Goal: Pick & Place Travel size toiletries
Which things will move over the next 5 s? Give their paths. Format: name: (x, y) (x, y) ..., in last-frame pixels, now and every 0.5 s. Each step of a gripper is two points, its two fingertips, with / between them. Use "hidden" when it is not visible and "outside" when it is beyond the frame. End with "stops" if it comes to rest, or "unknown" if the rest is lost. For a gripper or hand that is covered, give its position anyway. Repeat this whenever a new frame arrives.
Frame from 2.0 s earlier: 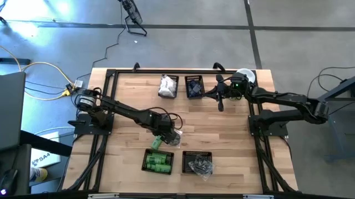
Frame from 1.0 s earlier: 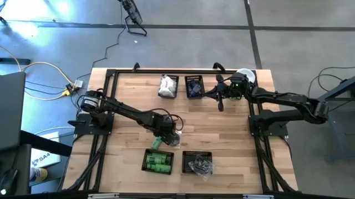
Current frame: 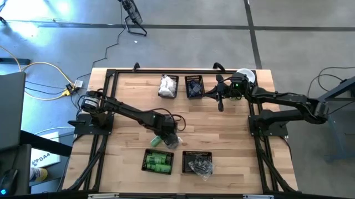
small green bottle: (158, 140) (160, 134) (162, 140) (162, 156) (162, 157) (162, 159) stops
robot's left gripper: (164, 132)/(166, 134) (167, 125)/(169, 128) (171, 133)/(172, 136) (173, 150)/(174, 153) (166, 156)/(167, 159) (166, 154)/(167, 160) (169, 148)/(170, 153) (174, 140)/(174, 144) (168, 137)/(168, 139) (167, 135)/(167, 137) (172, 137)/(171, 138)

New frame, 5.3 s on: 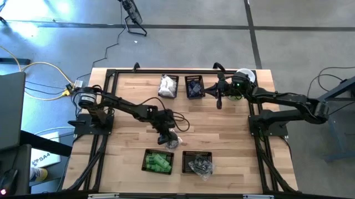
black disc in clear wrapper: (172, 140) (171, 135) (172, 126) stops
robot's left gripper: (171, 137)/(171, 139) (169, 129)/(169, 131) (173, 120)/(173, 120) (168, 121)/(168, 121) (166, 118)/(168, 124) (164, 118)/(168, 125) (164, 117)/(169, 122) (166, 120)/(171, 125) (166, 120)/(170, 123) (166, 120)/(167, 121) (167, 121)/(167, 121)

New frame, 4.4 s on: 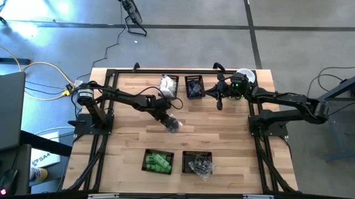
black disc in clear wrapper: (172, 125) (171, 126) (173, 123) (177, 117) (185, 109) (191, 95) (194, 85) (195, 83) (196, 85) (195, 87) (196, 90)
robot's left gripper: (166, 120)/(167, 121) (167, 121)/(167, 121) (168, 117)/(168, 117) (170, 112)/(170, 112) (179, 107)/(179, 107) (185, 91)/(185, 91) (188, 80)/(188, 80) (189, 79)/(189, 79) (190, 82)/(190, 83) (190, 84)/(190, 84) (191, 86)/(191, 86)
robot's right gripper: (204, 92)/(204, 92) (204, 92)/(204, 92) (204, 92)/(204, 92) (203, 92)/(203, 92) (203, 91)/(203, 91) (205, 82)/(205, 82) (205, 81)/(205, 79) (203, 90)/(204, 82) (198, 94)/(198, 86) (198, 88)/(200, 81) (198, 94)/(199, 87)

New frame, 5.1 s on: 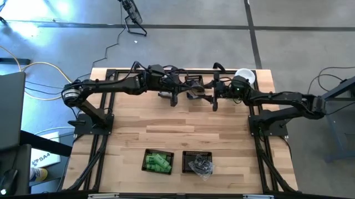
black disc in clear wrapper: (196, 90) (196, 89) (196, 89) (196, 88) (197, 95) (197, 118) (196, 140) (194, 154) (194, 163) stops
robot's left gripper: (191, 87)/(191, 87) (191, 87)/(191, 87) (189, 81)/(190, 87) (173, 74)/(175, 80) (176, 91)/(176, 92) (163, 96)/(163, 96) (157, 98)/(157, 98) stops
robot's right gripper: (198, 95)/(198, 88) (198, 92)/(198, 91) (198, 91)/(198, 90) (200, 88)/(200, 87) (199, 97)/(200, 96) (202, 117)/(202, 116) (200, 152)/(200, 151) (200, 160)/(200, 158) (200, 162)/(198, 156) (198, 150)/(197, 147) (193, 118)/(193, 118)

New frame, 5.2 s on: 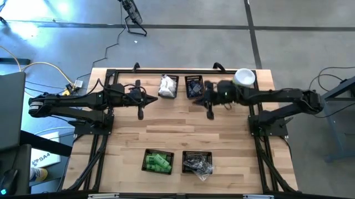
robot's left gripper: (158, 98)/(158, 98) (158, 100)/(158, 100) (157, 102)/(157, 103) (154, 105)/(154, 105) (156, 105)/(156, 105) (145, 106)/(145, 106) (135, 105)/(135, 105) (133, 106)/(133, 106) (138, 108)/(138, 108) (140, 110)/(140, 110) (141, 110)/(141, 110)
robot's right gripper: (193, 104)/(193, 104) (195, 90)/(195, 90) (195, 87)/(195, 87) (199, 79)/(199, 79) (200, 77)/(200, 77) (200, 77)/(200, 77) (200, 76)/(200, 76) stops

